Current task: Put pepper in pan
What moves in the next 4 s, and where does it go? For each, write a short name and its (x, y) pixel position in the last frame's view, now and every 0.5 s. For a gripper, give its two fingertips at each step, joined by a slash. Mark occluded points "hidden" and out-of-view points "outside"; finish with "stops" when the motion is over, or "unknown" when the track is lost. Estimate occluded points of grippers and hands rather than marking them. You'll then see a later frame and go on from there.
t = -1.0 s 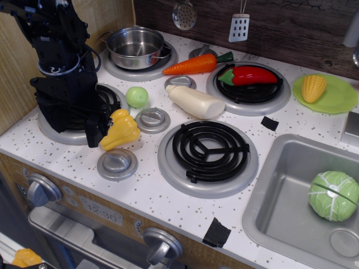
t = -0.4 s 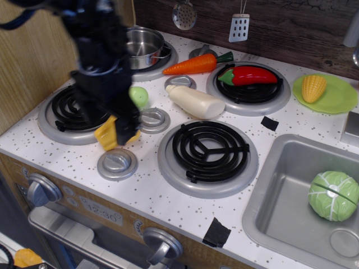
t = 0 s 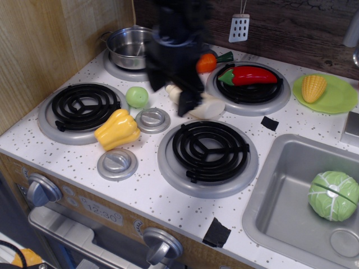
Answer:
red chili pepper with green stem: (248, 76) (248, 76) (248, 76) (245, 75) (235, 71) (197, 58) (139, 21) (132, 22) (131, 18)
black robot gripper: (155, 91)/(181, 115) (211, 71)/(232, 96) (229, 61)/(245, 83) (227, 74)/(246, 88) (218, 80)/(238, 90) (177, 61)/(196, 75) (122, 29)/(142, 40) (115, 30)/(135, 41) (114, 24)/(134, 36)

